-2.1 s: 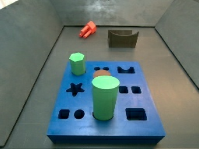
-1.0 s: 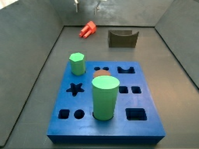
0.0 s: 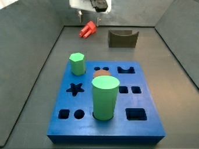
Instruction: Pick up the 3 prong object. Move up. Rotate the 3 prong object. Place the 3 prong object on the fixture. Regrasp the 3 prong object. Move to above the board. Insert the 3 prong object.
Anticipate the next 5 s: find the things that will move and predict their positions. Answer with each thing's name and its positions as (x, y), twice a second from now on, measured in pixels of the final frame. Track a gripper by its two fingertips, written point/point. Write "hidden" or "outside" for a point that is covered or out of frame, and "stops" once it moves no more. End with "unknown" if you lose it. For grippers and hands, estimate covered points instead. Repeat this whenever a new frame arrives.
red three-prong object: (88, 30) (88, 30) (88, 30) (86, 29) (87, 29) (87, 29) (86, 24) (84, 22) (80, 25) (78, 26) (77, 25)
gripper: (97, 26)/(83, 23) (97, 30)/(83, 27) (96, 32)/(83, 30) (92, 32)/(86, 31) (93, 32)/(87, 31) (93, 32)/(86, 31) (93, 26)/(86, 25) (90, 26)/(83, 24) (87, 30)/(81, 28) (87, 30)/(81, 28) (85, 30)/(82, 28)

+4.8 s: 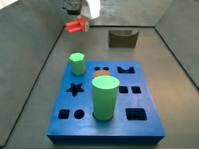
red three-prong object: (77, 26) (77, 25) (77, 25) (79, 24) (81, 24) (82, 23) (83, 23) (83, 24) (83, 30) (84, 32) (84, 33)
gripper: (86, 30)/(82, 28) (85, 30)/(83, 28) (83, 30)/(84, 28) (82, 30)/(86, 28) (81, 30)/(87, 28) (80, 30)/(87, 28) (80, 29)/(88, 29) (80, 30)/(87, 30) (80, 35)/(88, 36) (76, 35)/(93, 35) (75, 27)/(93, 27)

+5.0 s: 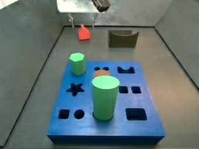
gripper: (75, 27)/(93, 27) (75, 21)/(92, 20) (75, 25)/(91, 22) (77, 26)/(89, 21) (80, 27)/(87, 21) (83, 27)/(84, 21) (86, 27)/(81, 21) (88, 26)/(79, 21) (91, 25)/(76, 22) (92, 24)/(75, 23) (92, 25)/(74, 24)

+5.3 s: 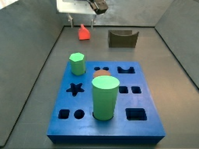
red three-prong object: (84, 33) (84, 33) (84, 33) (84, 32) (83, 27) (83, 20) (82, 14) (82, 6) (81, 0) hidden hidden
gripper: (91, 29)/(75, 28) (92, 34)/(75, 33) (92, 37)/(76, 36) (89, 38)/(79, 38) (88, 33)/(80, 32) (88, 27)/(80, 27) (88, 20)/(80, 19) (87, 11)/(79, 11) (87, 0)/(78, 0) outside outside

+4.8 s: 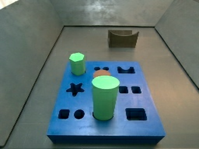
red three-prong object: hidden hidden hidden (118, 1) (123, 2) (124, 8) (123, 25) (124, 29) (124, 31) stops
gripper: outside outside outside (124, 3)/(114, 4) (130, 3)/(120, 4) (130, 13)/(121, 14) (128, 29)/(120, 28) (129, 33)/(120, 33) (135, 30)/(116, 29) (139, 14)/(118, 13) (143, 2)/outside

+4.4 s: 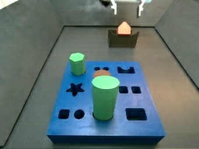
red three-prong object: (124, 31) (124, 31) (124, 31) (124, 31) (124, 31) (124, 31) (124, 31) (124, 31) (124, 31) (123, 30) (123, 27)
gripper: (138, 17)/(118, 16) (142, 5)/(120, 3) (143, 2)/outside (142, 2)/outside (141, 1)/outside outside outside (137, 2)/(116, 1) (133, 19)/(113, 18) (131, 31)/(113, 31) (127, 31)/(119, 31)

